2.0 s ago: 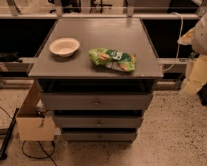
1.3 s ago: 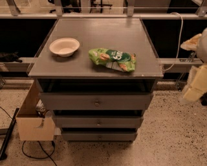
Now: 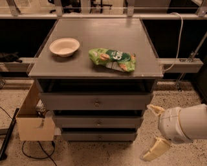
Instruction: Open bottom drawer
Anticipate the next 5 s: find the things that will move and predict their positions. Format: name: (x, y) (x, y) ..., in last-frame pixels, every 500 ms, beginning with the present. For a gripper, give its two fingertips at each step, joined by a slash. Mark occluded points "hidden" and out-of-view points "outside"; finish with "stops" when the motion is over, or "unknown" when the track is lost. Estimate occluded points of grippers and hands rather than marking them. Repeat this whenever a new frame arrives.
robot gripper with tan fingers: (147, 106)/(141, 158) (145, 109)/(138, 161) (138, 116)/(133, 165) (138, 118)/(133, 164) (140, 115)/(137, 157) (138, 117)/(135, 158) (135, 126)/(132, 163) (135, 129)/(132, 164) (135, 130)/(132, 163) (134, 130)/(131, 162) (134, 132)/(131, 162)

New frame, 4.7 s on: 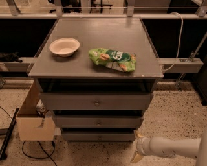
robot gripper with tan fingers: (134, 131)/(131, 162) (135, 132)/(131, 162) (135, 134)/(131, 163) (134, 133)/(130, 163) (131, 134)/(127, 163) (127, 132)/(123, 160) (123, 130)/(119, 157) (121, 128)/(117, 153) (122, 127)/(117, 149) (123, 127)/(117, 148) (122, 127)/(116, 146)

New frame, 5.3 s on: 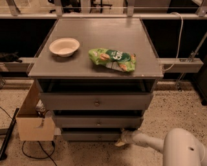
gray drawer with round knob: (99, 134) (99, 134) (99, 135) (99, 135) (99, 136) (99, 137) (99, 137) (99, 137) (99, 136) (99, 137) (99, 139)
robot gripper with tan fingers: (121, 127)/(115, 145) (119, 128)/(115, 141) (118, 131)/(115, 140) (118, 131)/(115, 141) (117, 132)/(115, 142) (118, 133)/(115, 143) (118, 134)/(115, 144) (118, 133)/(116, 144) (119, 130)/(116, 145) (120, 131)/(117, 145) (120, 137)/(119, 146)

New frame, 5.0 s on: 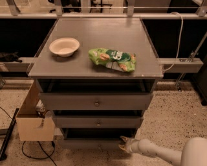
robot gripper with tan fingers: (120, 137)/(119, 146) (120, 138)/(119, 146) (121, 139)/(119, 147) (121, 138)/(119, 148) (122, 135)/(119, 149) (124, 129)/(119, 154) (122, 128)/(117, 151) (123, 130)/(119, 149) (125, 136)/(124, 146) (132, 152)/(131, 158) outside

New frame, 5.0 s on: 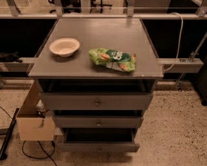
robot gripper with tan fingers: outside (128, 145)/(127, 165) (123, 138)/(120, 165) (117, 136)/(115, 165) (117, 134)/(115, 161) (116, 135)/(114, 155) (115, 141)/(114, 153) (115, 142)/(114, 154) (114, 143)/(114, 154) (115, 145)/(114, 156) (115, 146)/(114, 157)

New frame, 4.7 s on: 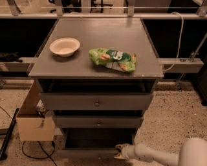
robot gripper with tan fingers: (115, 146)/(114, 157) (115, 146)/(114, 157) (116, 144)/(115, 158) (118, 141)/(115, 161) (119, 137)/(116, 165) (117, 142)/(115, 160) (117, 146)/(116, 159) (117, 149)/(116, 160) (117, 151)/(116, 162) stops

